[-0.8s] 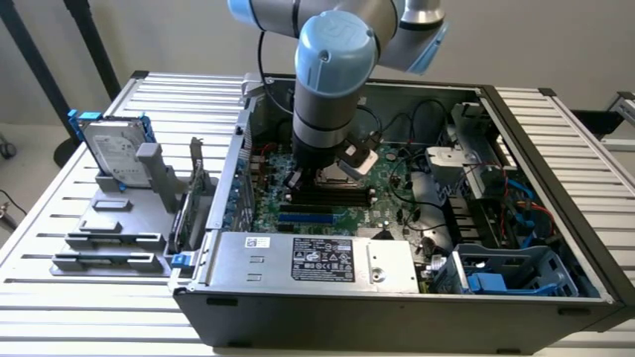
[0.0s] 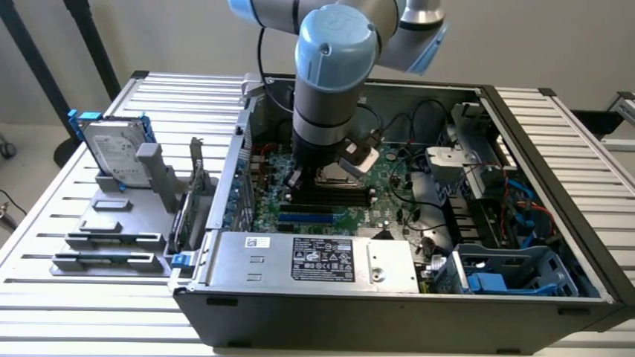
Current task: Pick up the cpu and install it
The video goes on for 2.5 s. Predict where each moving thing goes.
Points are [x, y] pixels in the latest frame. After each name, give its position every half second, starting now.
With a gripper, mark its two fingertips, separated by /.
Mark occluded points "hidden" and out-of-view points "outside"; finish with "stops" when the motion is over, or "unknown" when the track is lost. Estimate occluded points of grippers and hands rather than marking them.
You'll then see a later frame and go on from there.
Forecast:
metal CPU socket lever: [316, 174] [316, 169] [316, 164] [316, 161] stops
gripper: [310, 184]/[310, 184] [310, 177]/[310, 177] [310, 170]/[311, 170] [310, 163]/[310, 163] stops

